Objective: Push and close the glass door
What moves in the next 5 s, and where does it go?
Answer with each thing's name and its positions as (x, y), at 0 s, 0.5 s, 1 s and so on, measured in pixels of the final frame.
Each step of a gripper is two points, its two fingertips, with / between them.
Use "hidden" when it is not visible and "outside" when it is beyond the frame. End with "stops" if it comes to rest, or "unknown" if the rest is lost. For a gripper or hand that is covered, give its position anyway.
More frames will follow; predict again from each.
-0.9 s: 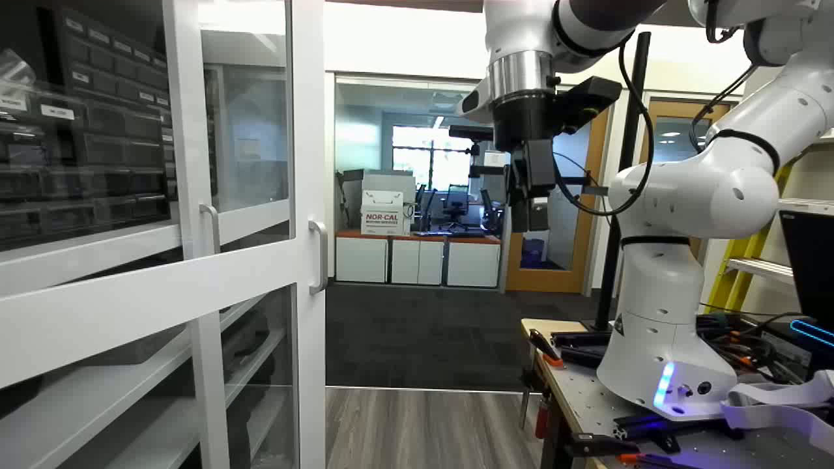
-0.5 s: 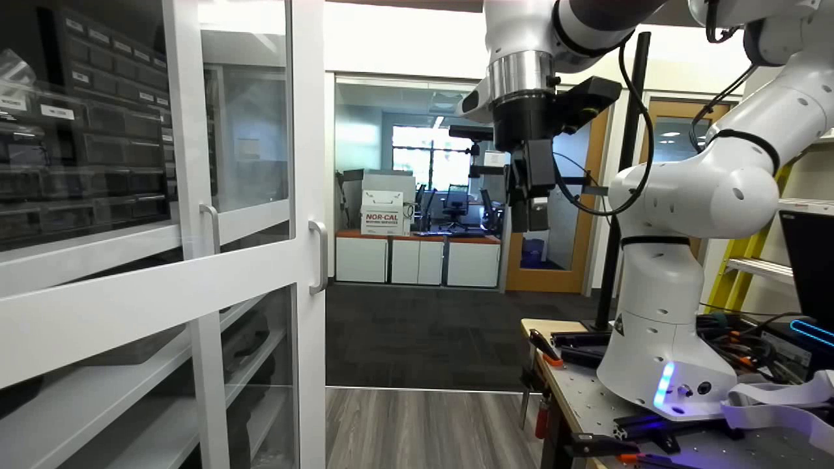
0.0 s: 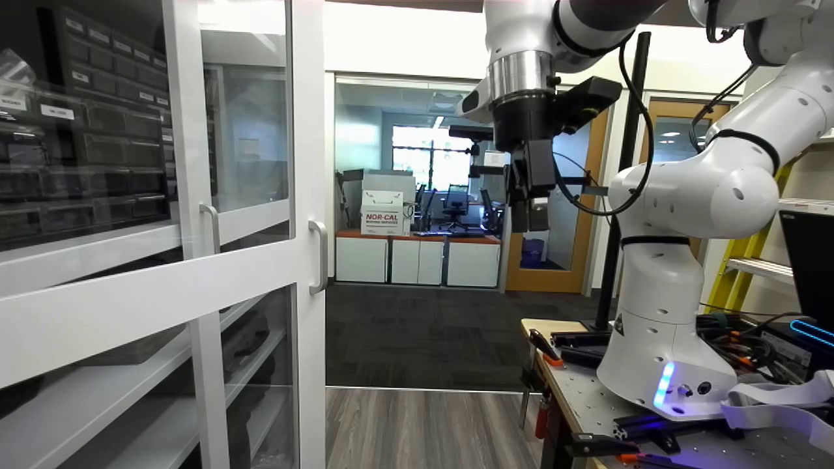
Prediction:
gripper: (518, 232)/(536, 231) (517, 233)/(534, 234) (491, 231)/(498, 235) (462, 229)/(452, 233) (410, 228)/(389, 232) (381, 227)/(353, 232) (381, 227)/(352, 232) (370, 217)/(341, 222) (363, 226)/(334, 234) (347, 235)/(320, 242) (325, 234)/(310, 237)

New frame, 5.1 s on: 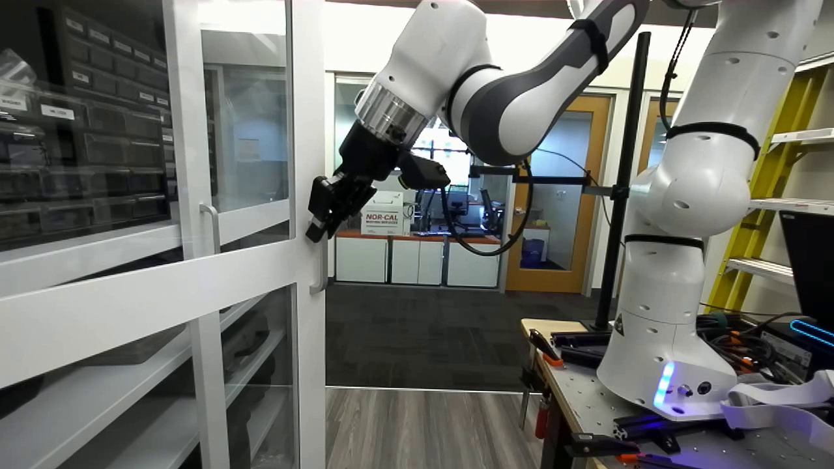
white-framed glass cabinet door: (162, 234) (160, 234) (155, 234) (141, 235) (123, 236) (112, 237) stops
gripper: (322, 234)/(310, 236) (317, 234)/(310, 235) (305, 232)/(298, 233) (279, 229)/(273, 230) (241, 225)/(235, 227) (206, 223)/(200, 224) (192, 222)/(185, 223) (184, 222)/(178, 223) (188, 219)/(169, 224) (204, 199)/(170, 209) (253, 196)/(224, 207)

